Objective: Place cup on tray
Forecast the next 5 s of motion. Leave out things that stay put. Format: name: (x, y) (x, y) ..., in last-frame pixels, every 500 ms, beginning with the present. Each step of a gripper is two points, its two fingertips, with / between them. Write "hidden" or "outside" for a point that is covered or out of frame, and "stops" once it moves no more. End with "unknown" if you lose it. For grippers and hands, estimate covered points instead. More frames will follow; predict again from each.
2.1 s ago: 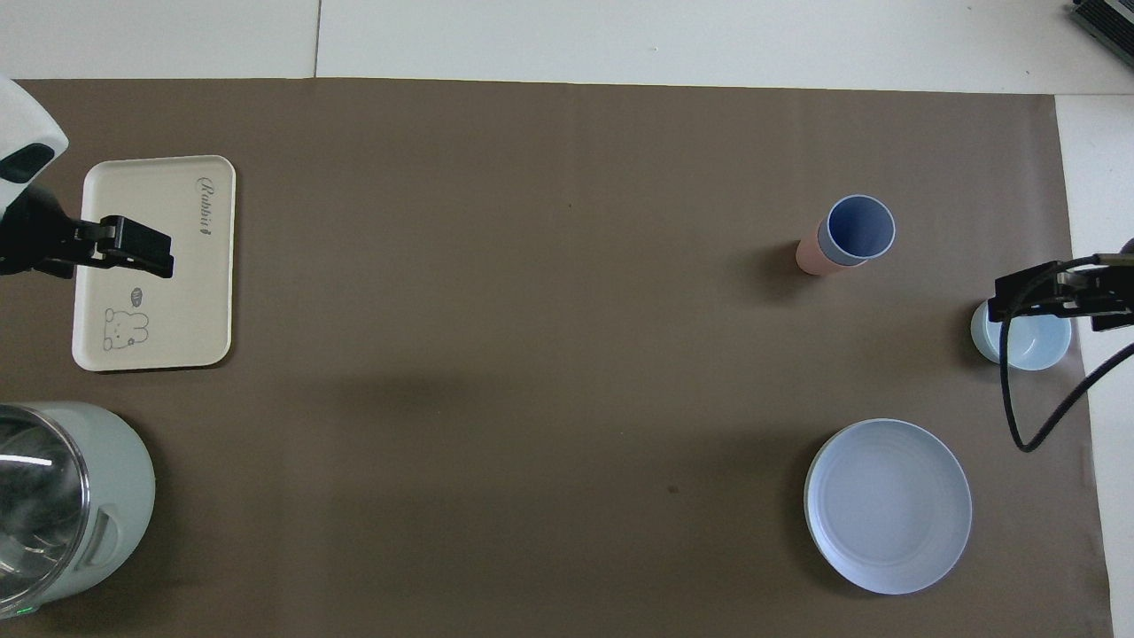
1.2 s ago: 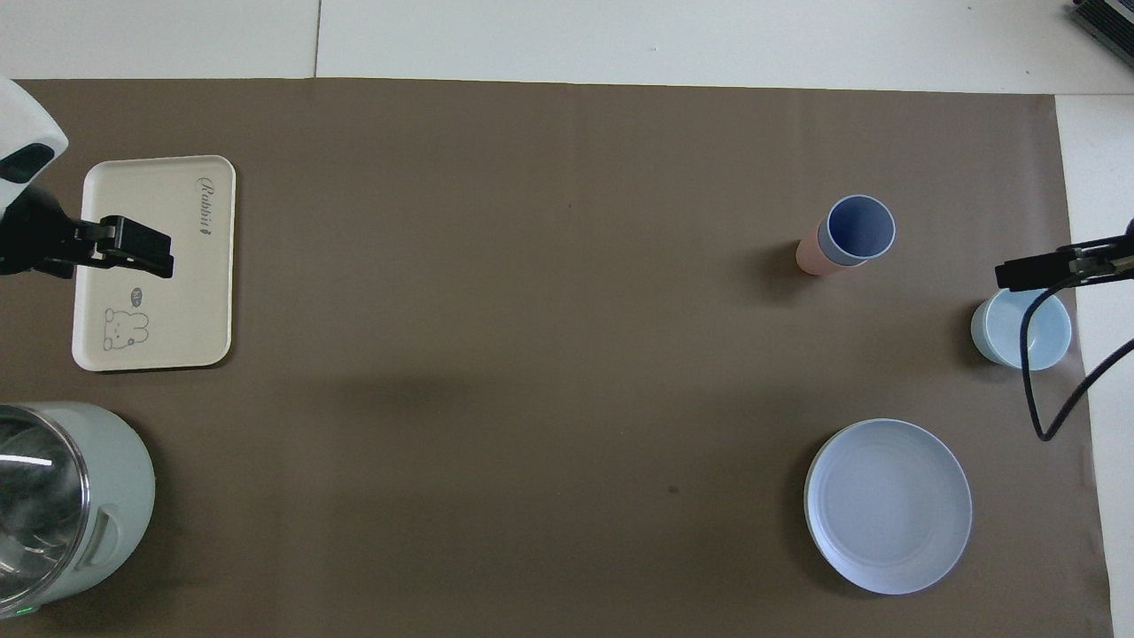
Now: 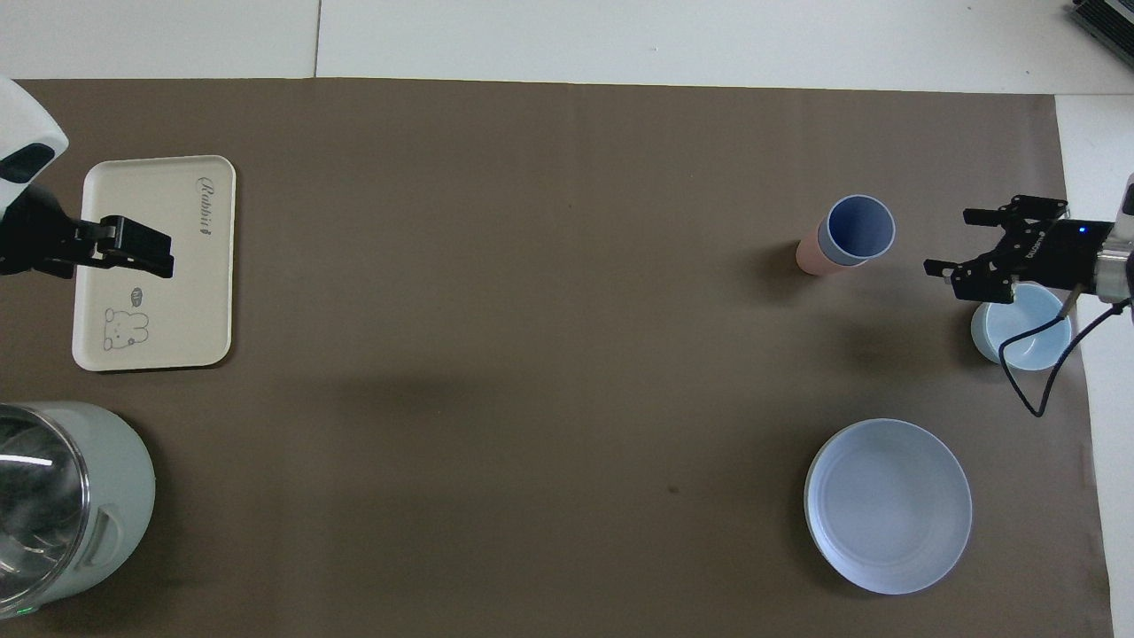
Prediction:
blue ribbed cup: (849, 234) (849, 234) (848, 234) (847, 234) (846, 230) (845, 225) (847, 200) (841, 195) (735, 222) (683, 249) (680, 248)
pink cup: (838, 241) (838, 241) (838, 241) (837, 241) (835, 238) (833, 233) (834, 212) (835, 217) (750, 247) (710, 271) (705, 271)
robot's left gripper: (163, 266)/(68, 267) (163, 266)/(68, 267) (163, 266)/(68, 267) (163, 266)/(68, 267) (163, 266)/(68, 267) (165, 267)/(70, 267) (198, 277)/(107, 276) (328, 236)/(257, 257) (527, 178)/(473, 224) (634, 208)/(590, 240) (647, 247)/(636, 254)
robot's right gripper: (966, 216)/(929, 264) (910, 233)/(879, 278) (870, 228)/(841, 273) (856, 224)/(826, 270) (844, 221)/(815, 266) (840, 212)/(811, 251) (842, 188)/(809, 228) (857, 191)/(819, 235) (754, 223)/(710, 273) (722, 243)/(680, 299) (720, 242)/(679, 299)

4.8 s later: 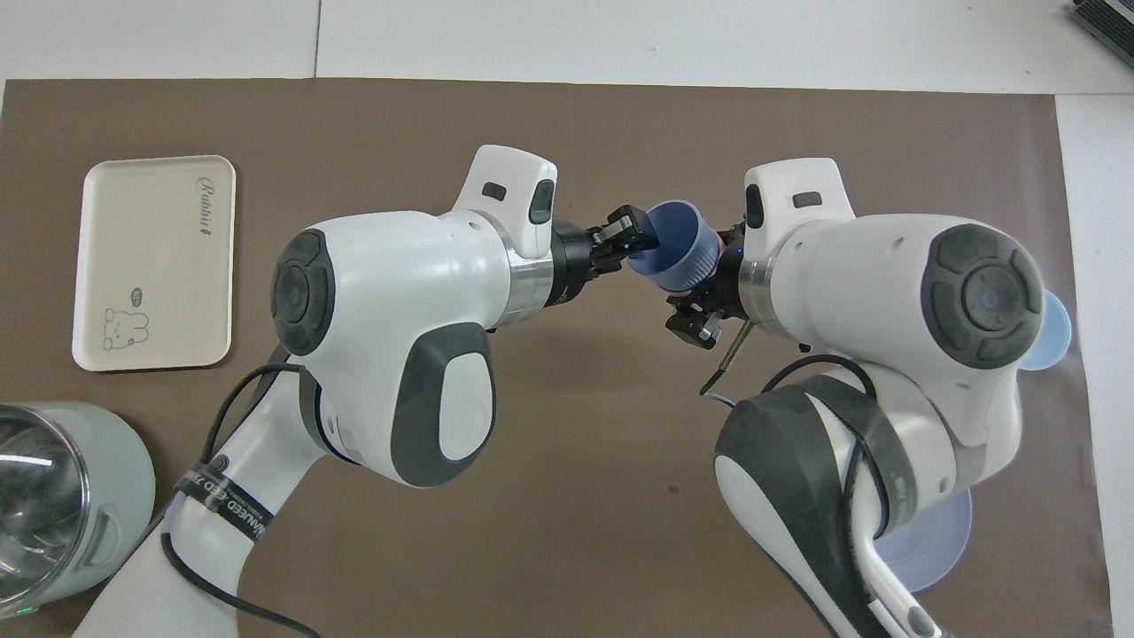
blue ribbed cup: (680, 248) (679, 248) (590, 188) (401, 137) (237, 159) (107, 211) (124, 229) (117, 233) stops
pink cup: (707, 271) (702, 270) (700, 269) (723, 241) (775, 206) (846, 190) (847, 206) (846, 222) (840, 238) stops
robot's left gripper: (653, 237)/(620, 257) (639, 248)/(635, 250) (550, 185)/(547, 188) (354, 126)/(350, 128) (145, 156)/(141, 157) (66, 207)/(61, 207) (87, 222)/(83, 222) (72, 226)/(68, 227) (93, 224)/(51, 231) (76, 209)/(30, 217) (26, 238)/outside
robot's right gripper: (720, 242)/(679, 299) (718, 242)/(677, 299) (717, 242)/(676, 299) (743, 217)/(697, 269) (818, 165)/(773, 209) (855, 167)/(817, 205) (854, 187)/(818, 224) (853, 207)/(821, 245) (850, 217)/(816, 255) (873, 198)/(831, 239) (896, 195)/(849, 232)

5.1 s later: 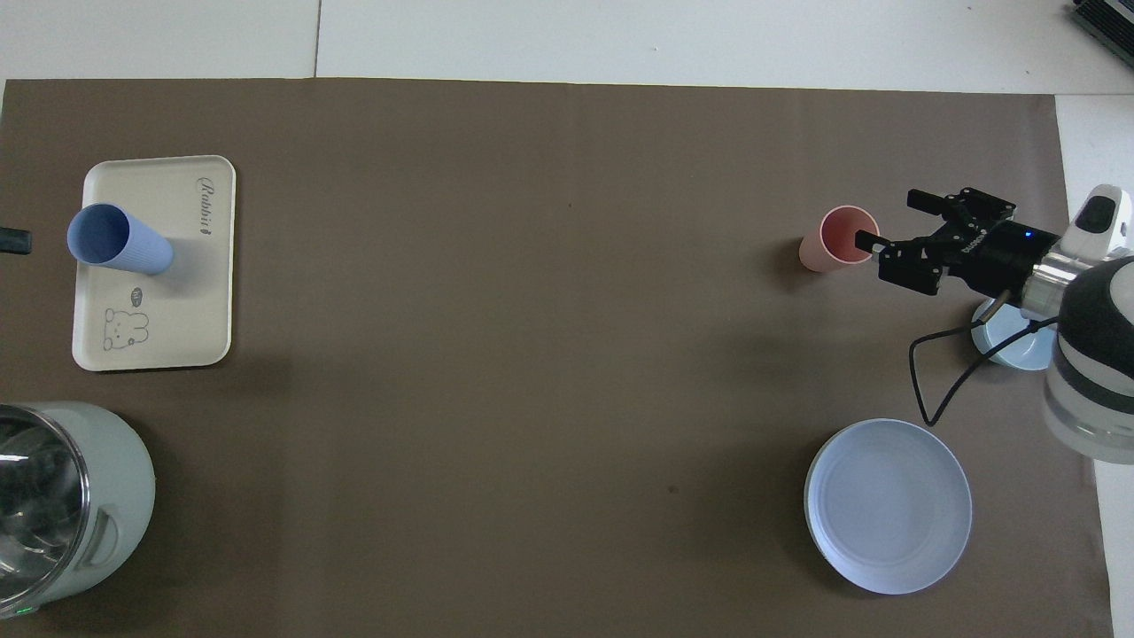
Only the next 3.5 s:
robot's left gripper: (21, 243)/outside (55, 266)/outside (93, 287)/outside (79, 218)/outside stops
robot's right gripper: (907, 198)/(858, 236) (949, 213)/(880, 243) (1065, 278)/(975, 285) (1131, 305)/(1026, 307) (1095, 311)/(994, 312) (1086, 311)/(987, 312) stops

